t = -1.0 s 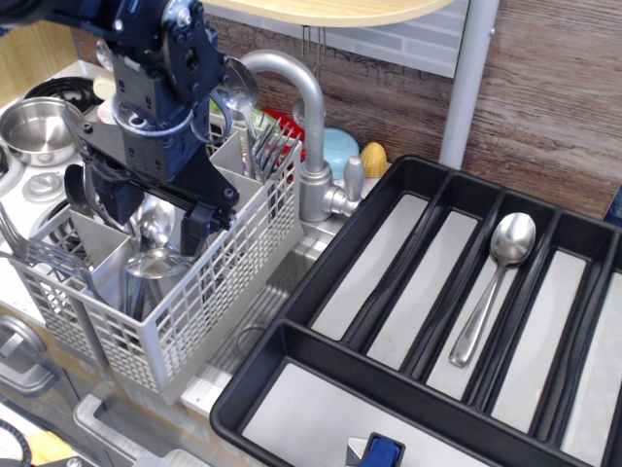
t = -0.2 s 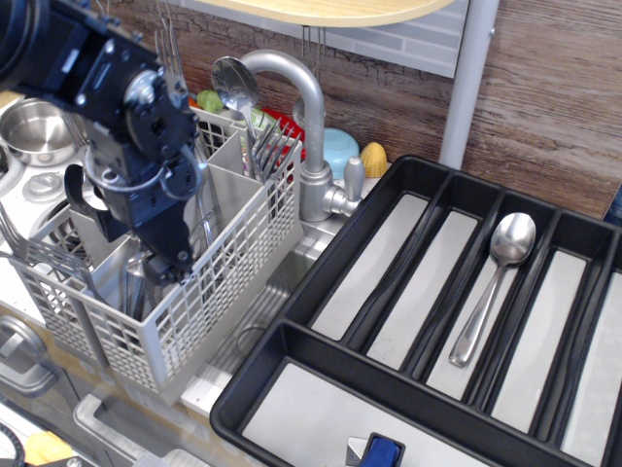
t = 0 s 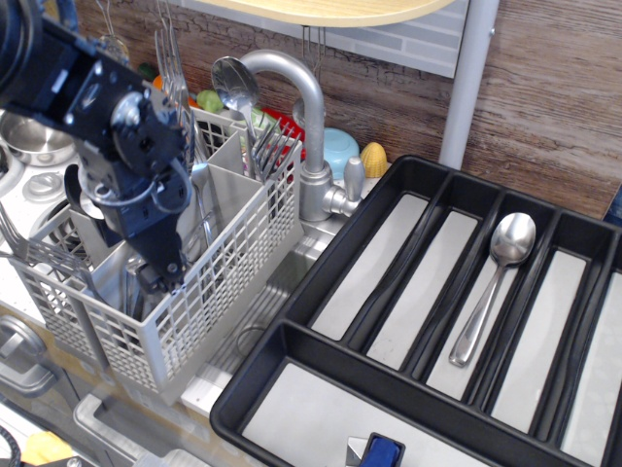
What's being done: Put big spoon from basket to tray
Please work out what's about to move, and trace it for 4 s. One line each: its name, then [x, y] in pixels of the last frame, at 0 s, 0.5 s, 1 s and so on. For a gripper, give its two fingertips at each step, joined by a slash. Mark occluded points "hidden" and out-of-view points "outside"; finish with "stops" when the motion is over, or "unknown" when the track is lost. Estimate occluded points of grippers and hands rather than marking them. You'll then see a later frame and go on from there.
big metal spoon: [154, 290] [150, 294] [146, 298] [135, 279] [121, 243] [178, 157] [253, 86] [381, 133] [437, 203]
black robot gripper: [117, 245]/[148, 290] [125, 264]/[142, 298] [134, 283]/[137, 306] [125, 259]/[128, 271] [113, 198]/[119, 208] [146, 102]/[152, 111] [236, 5]/[243, 12] [357, 35]/[367, 43] [404, 125]/[416, 134]

